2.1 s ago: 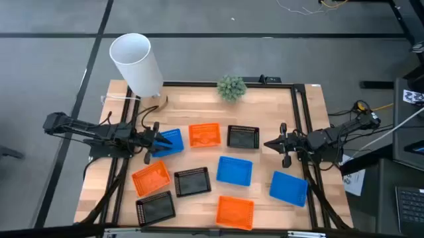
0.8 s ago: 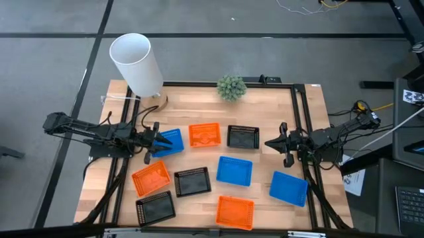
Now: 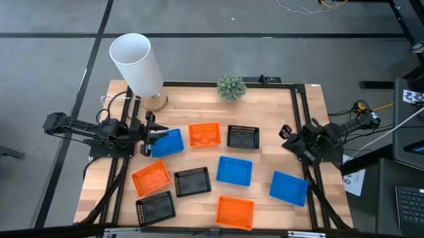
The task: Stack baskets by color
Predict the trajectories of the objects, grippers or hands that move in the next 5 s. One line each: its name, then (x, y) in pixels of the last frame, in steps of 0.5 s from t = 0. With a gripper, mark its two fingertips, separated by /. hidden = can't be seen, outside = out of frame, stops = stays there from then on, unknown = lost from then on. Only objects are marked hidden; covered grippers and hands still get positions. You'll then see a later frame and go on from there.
blue basket: (288, 188) (288, 188) (288, 188) (288, 188) (288, 188) (288, 188) (288, 188) (288, 188) (288, 188) (286, 186) (274, 170)
robot's left gripper: (168, 128)/(168, 133) (168, 132)/(167, 137) (168, 132)/(167, 137) (168, 129)/(168, 134) (168, 129)/(168, 133) (173, 126)/(173, 130) (181, 139)/(180, 143) (182, 137)/(181, 141) stops
robot's right gripper: (283, 146)/(283, 145) (290, 161)/(289, 160) (262, 172)/(262, 172) (289, 167)/(290, 163) (280, 163)/(281, 158) (287, 161)/(289, 157) (282, 174)/(283, 170) (284, 175)/(285, 171) (284, 177)/(285, 173) (281, 176)/(281, 175) (278, 158)/(278, 158)

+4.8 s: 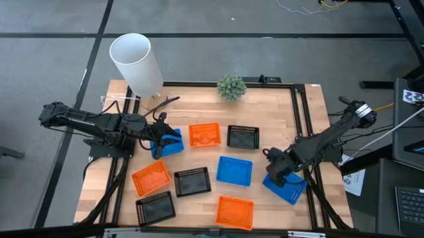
blue basket: (285, 184) (252, 143) (220, 141) (197, 142) (198, 152) (199, 163) (200, 169) (197, 167) stops
black basket: (192, 182) (192, 182) (192, 182) (192, 184) (193, 190) (194, 196) (195, 200) stops
robot's left gripper: (182, 136)/(181, 140) (182, 132)/(182, 137) (169, 114)/(170, 118) (162, 114)/(164, 118) stops
robot's right gripper: (281, 169)/(281, 169) (252, 126)/(252, 126) (202, 122)/(202, 122) (189, 140)/(189, 140) (187, 146)/(187, 146) (190, 165)/(190, 165) (193, 159)/(193, 159) (192, 165)/(191, 159) (216, 157)/(216, 151) (240, 169)/(240, 163) (230, 190)/(230, 184)

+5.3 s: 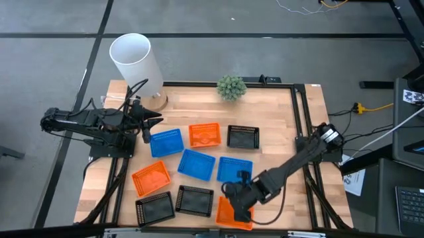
orange basket: (235, 212) (235, 212) (234, 214) (230, 213) (225, 198) (219, 173) (211, 140) (205, 126) (203, 131) stops
robot's right gripper: (233, 202)/(234, 196) (233, 204)/(234, 198) (234, 203)/(235, 197) (230, 203)/(230, 203) (219, 181)/(219, 181) (217, 165)/(217, 165) (201, 126)/(201, 126) (198, 115)/(198, 115) (196, 124)/(196, 124) (200, 122)/(200, 122) (200, 123)/(200, 122)

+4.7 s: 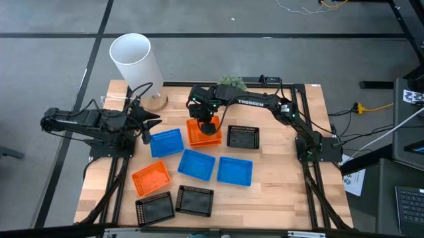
robot's left gripper: (161, 116)/(163, 120) (161, 116)/(163, 120) (161, 116)/(163, 120) (161, 117)/(163, 120) (161, 117)/(162, 121) (160, 117)/(162, 121) (161, 119)/(162, 122) (162, 125)/(163, 129) (159, 165)/(158, 168) (144, 175)/(145, 178) (146, 171)/(147, 175)
robot's right gripper: (199, 122)/(199, 122) (201, 124)/(201, 122) (201, 126)/(201, 122) (200, 124)/(199, 120) (204, 125)/(203, 121) (208, 129)/(207, 125) (227, 155)/(227, 150) (238, 167)/(238, 162) (252, 165)/(254, 160) (258, 162)/(260, 158) (258, 163)/(260, 159)

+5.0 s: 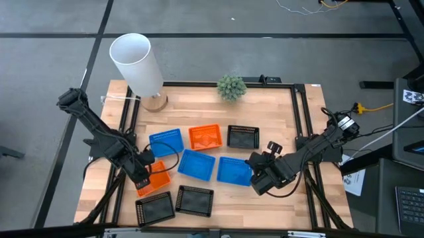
orange basket: (151, 178) (151, 178) (151, 178) (151, 180) (156, 180) (184, 161) (205, 136) (206, 132) (206, 134) stops
robot's left gripper: (146, 171)/(147, 175) (146, 165)/(148, 170) (147, 168)/(149, 173) (143, 175)/(143, 175) (142, 176)/(142, 176) (184, 147)/(184, 147) (199, 127)/(199, 127) (197, 126)/(197, 126) (197, 126)/(197, 126) stops

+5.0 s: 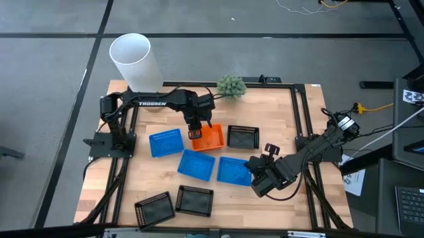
blue basket: (197, 165) (197, 165) (197, 165) (197, 165) (197, 165) (197, 165) (184, 152) (168, 135) (166, 136) (167, 139) (170, 142)
robot's left gripper: (198, 126)/(198, 129) (177, 132)/(177, 135) (184, 153)/(184, 156) (189, 170)/(188, 174) (192, 172)/(190, 178) (192, 173)/(191, 178) (191, 176)/(191, 176) (163, 142)/(163, 142) (166, 148)/(166, 148) (166, 151)/(166, 151) (169, 153)/(169, 153)

